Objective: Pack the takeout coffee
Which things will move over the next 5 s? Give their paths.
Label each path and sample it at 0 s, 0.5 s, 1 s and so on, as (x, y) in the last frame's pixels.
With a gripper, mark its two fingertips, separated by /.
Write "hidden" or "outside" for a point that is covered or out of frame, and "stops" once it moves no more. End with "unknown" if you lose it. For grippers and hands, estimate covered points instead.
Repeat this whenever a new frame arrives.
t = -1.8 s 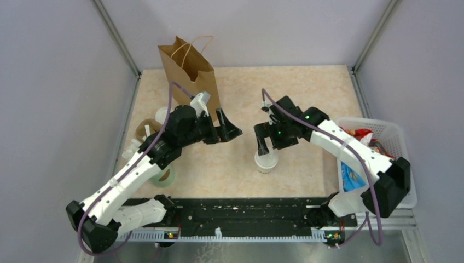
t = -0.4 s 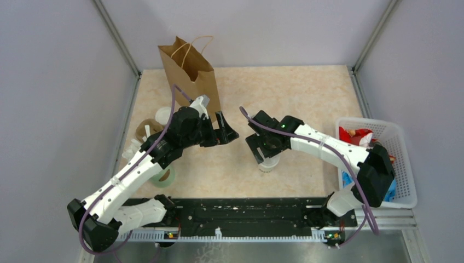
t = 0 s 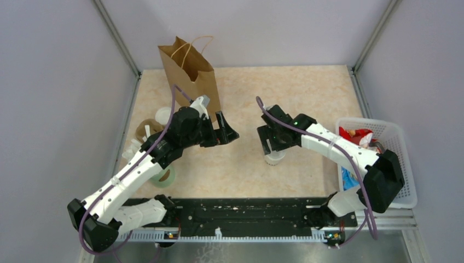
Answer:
white lidded coffee cup: (274, 153) (304, 142) (315, 139) stops
robot's left gripper: (221, 138)/(238, 135) (222, 138)/(239, 135) (222, 128)/(239, 126) (199, 95)/(221, 93) (157, 104)/(176, 95) (167, 123)/(175, 117) (168, 135)/(173, 129) (164, 134)/(167, 129) stops
robot's right gripper: (268, 151)/(285, 145) (298, 134)/(316, 135) (307, 136)/(330, 138) (307, 125)/(331, 126) (295, 128)/(318, 128) (287, 130)/(308, 128) (280, 134)/(301, 130) stops

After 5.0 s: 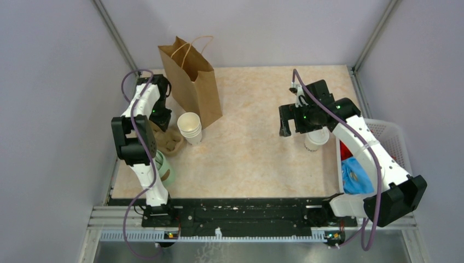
brown pulp cup carrier: (160, 135) (160, 135) (160, 135) (160, 135) (160, 135) (160, 135) (160, 133) (159, 131) (156, 122) (149, 100) (149, 79)
robot's left gripper: (164, 131)/(165, 130) (164, 131)/(164, 131) (164, 131)/(165, 130) (164, 129)/(165, 127) (164, 130)/(165, 129) (164, 131)/(164, 131) (163, 129)/(163, 129) (161, 126)/(161, 126) (157, 115)/(157, 115) (147, 92)/(147, 92) (143, 77)/(143, 77)
robot's right gripper: (281, 134)/(302, 129) (280, 134)/(301, 129) (280, 134)/(301, 129) (279, 134)/(300, 130) (279, 134)/(300, 130) (279, 135)/(300, 130) (279, 135)/(299, 130) (279, 135)/(299, 130) (278, 135)/(299, 130) (277, 136)/(298, 131) (231, 122)/(246, 112)

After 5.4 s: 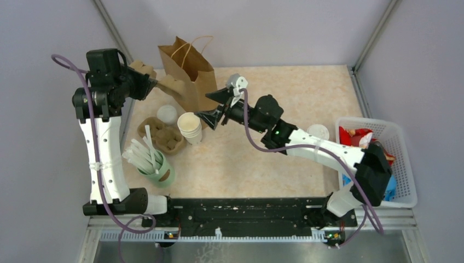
brown pulp cup carrier: (158, 80) (166, 82) (165, 83) (178, 92) (276, 77) (304, 95) (304, 100) (306, 99) (311, 96) (304, 97) (295, 99)
brown paper bag: (192, 83) (192, 83) (192, 83) (192, 83) (192, 83) (192, 83) (191, 82) (194, 82) (226, 88) (238, 104) (241, 119)
robot's left gripper: (154, 81)/(154, 81) (159, 83)/(159, 83) (159, 85)/(159, 85) (160, 86)/(160, 85) (165, 98)/(179, 83) (179, 77)/(199, 70) (173, 78)/(190, 66) (184, 72)/(187, 70) (216, 73)/(216, 73) (228, 103)/(228, 103) (206, 93)/(222, 92)
robot's right gripper: (194, 111)/(205, 95) (190, 103)/(198, 88) (188, 102)/(192, 95) (188, 102)/(188, 102) (281, 100)/(281, 100) (323, 112)/(323, 112) (321, 116)/(322, 116) (323, 116)/(323, 116) (330, 114)/(331, 114) (340, 100)/(341, 100) (312, 108)/(313, 108)

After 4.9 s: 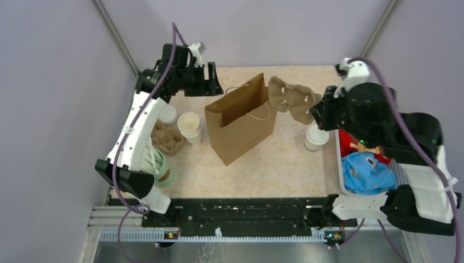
brown pulp cup carrier: (294, 99) (306, 95) (310, 97) (312, 99) (310, 104) (290, 128) (271, 152) (272, 148) (277, 134) (271, 132) (270, 130)
brown paper bag: (241, 119) (242, 119) (243, 118) (244, 117) (245, 117) (250, 118) (255, 120) (260, 121) stops
robot's left gripper: (205, 93)/(222, 92) (196, 118)/(212, 108) (214, 124)/(228, 115) (216, 121)/(225, 115) (219, 112)/(219, 112) (229, 107)/(229, 107) (225, 113)/(225, 113) (226, 121)/(226, 121) (229, 127)/(229, 127) (230, 132)/(230, 132) (231, 132)/(231, 132)
robot's right gripper: (312, 108)/(312, 108) (325, 107)/(326, 107) (330, 110)/(330, 110) (331, 114)/(331, 114) (330, 115)/(331, 115) (336, 123)/(336, 123) (303, 151)/(304, 151) (296, 156)/(296, 156) (308, 139)/(308, 139) (294, 134)/(294, 134) (291, 131)/(291, 131)

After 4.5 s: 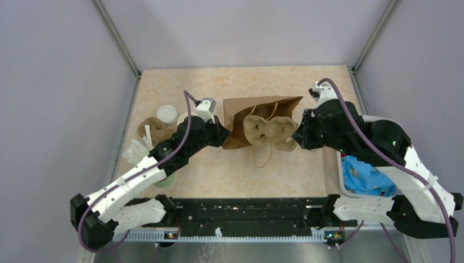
brown pulp cup carrier: (270, 132) (270, 130) (264, 127) (262, 124) (260, 122) (258, 119) (257, 116) (257, 114) (256, 113) stops
brown paper bag: (260, 121) (260, 121) (259, 121) (257, 119) (255, 117) (254, 115) (253, 114) (252, 113) (251, 112) stops
robot's right gripper: (294, 135)/(294, 135) (291, 131)/(292, 131) (278, 131)/(278, 131) (266, 132)/(266, 132) (259, 126)/(259, 126) (255, 123)/(255, 123) (254, 122)/(254, 122) (255, 118)/(257, 117) (256, 114)/(257, 113) (247, 119)/(247, 118) (249, 115)/(249, 114)

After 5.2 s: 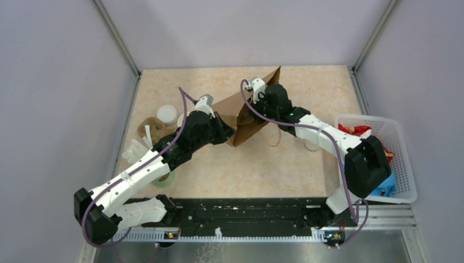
brown pulp cup carrier: (252, 112) (252, 111) (251, 109) (257, 114) (263, 122) (264, 128) hidden hidden hidden hidden (254, 118)
brown paper bag: (247, 108) (247, 109) (246, 110) (258, 114) (268, 118) (270, 122) (263, 125) (264, 124) (262, 124) (256, 123) (246, 119)
robot's left gripper: (235, 131)/(235, 131) (234, 130)/(234, 130) (232, 129)/(232, 129) (231, 123)/(231, 123) (237, 119)/(237, 119) (236, 125)/(236, 125) (236, 119)/(236, 119) (233, 119)/(233, 119) (230, 122)/(230, 122) (229, 121)/(229, 121) (215, 104)/(215, 104)
robot's right gripper: (250, 112)/(250, 111) (252, 109)/(261, 104) (254, 104)/(257, 102) (262, 120)/(275, 113) (259, 134)/(273, 129) (270, 135)/(280, 130) (262, 133)/(278, 123) (255, 128)/(268, 121) (254, 113)/(266, 98) (252, 111)/(256, 105) (251, 108)/(251, 107)

